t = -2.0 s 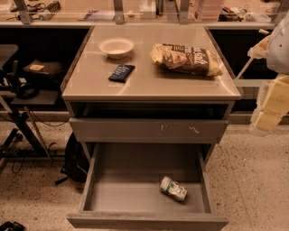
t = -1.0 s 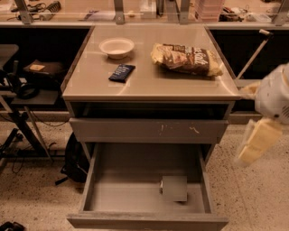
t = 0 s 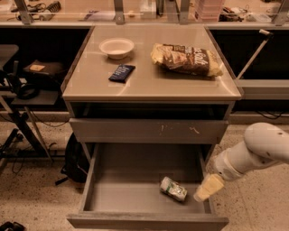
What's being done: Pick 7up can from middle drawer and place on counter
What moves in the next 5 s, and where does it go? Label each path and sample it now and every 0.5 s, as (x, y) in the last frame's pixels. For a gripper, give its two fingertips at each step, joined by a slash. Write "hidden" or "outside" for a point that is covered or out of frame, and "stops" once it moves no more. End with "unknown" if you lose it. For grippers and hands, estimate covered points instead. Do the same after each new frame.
white gripper with yellow fingers: (197, 199)/(213, 160) (197, 196)/(215, 159) (193, 185)/(219, 153) (190, 182)/(216, 149) (184, 188)/(210, 156) (164, 186)/(191, 160) (158, 185)/(185, 163) (157, 187)/(185, 164) (157, 188)/(185, 165) (157, 192)/(184, 168) (157, 203)/(182, 178)

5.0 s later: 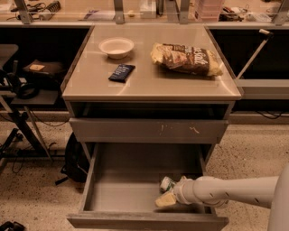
green and white 7up can: (174, 189) (173, 189) (169, 189) (170, 185) (178, 171) (191, 159) (202, 158) (223, 157) (239, 127) (246, 96) (242, 92)
white gripper with yellow fingers: (157, 203)/(182, 178) (158, 201)/(181, 179) (161, 196)/(174, 183) (165, 190)/(176, 179) (173, 176)/(184, 166) (186, 164)/(197, 154) (197, 163)/(208, 153) (215, 161)/(229, 151) (229, 132)/(245, 120) (235, 101)/(252, 89) (231, 97)/(247, 85)

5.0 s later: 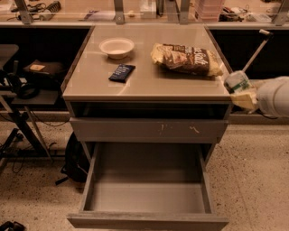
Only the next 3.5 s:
green and white 7up can: (242, 92) (221, 82) (210, 76) (205, 71) (200, 65) (200, 64) (201, 63) (204, 75)
white gripper with yellow fingers: (231, 97)/(247, 85) (213, 89)/(226, 75) (204, 83)/(215, 68) (200, 78)/(210, 62) (196, 73)/(205, 56) (196, 73)/(206, 55) (196, 72)/(206, 54) (192, 82)/(215, 41)

